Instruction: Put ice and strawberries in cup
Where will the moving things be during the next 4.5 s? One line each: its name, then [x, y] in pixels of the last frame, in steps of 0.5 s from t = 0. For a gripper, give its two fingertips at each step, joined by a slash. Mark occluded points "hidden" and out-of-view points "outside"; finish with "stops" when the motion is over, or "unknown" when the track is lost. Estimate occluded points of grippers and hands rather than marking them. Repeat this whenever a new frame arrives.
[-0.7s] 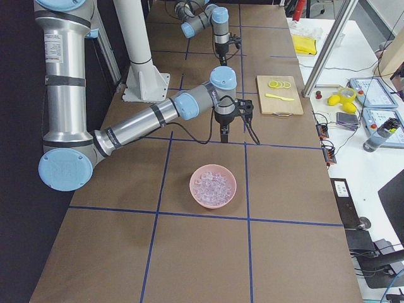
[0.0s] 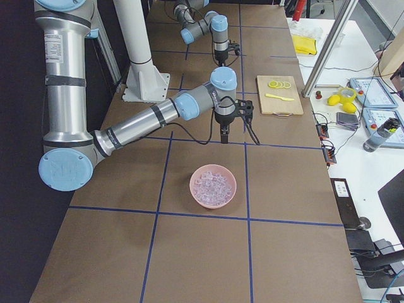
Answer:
robot's left gripper: [221, 76]/[222, 79] [219, 76]/[220, 79] [218, 75]/[219, 80] [220, 54]/[220, 60] [233, 19]/[230, 24] outside/[239, 1] outside outside outside outside
robot's right gripper: [226, 125]/[225, 142] [226, 125]/[225, 142] [226, 125]/[225, 142] [229, 130]/[228, 148] [235, 156]/[236, 176] [231, 177]/[234, 199] stops

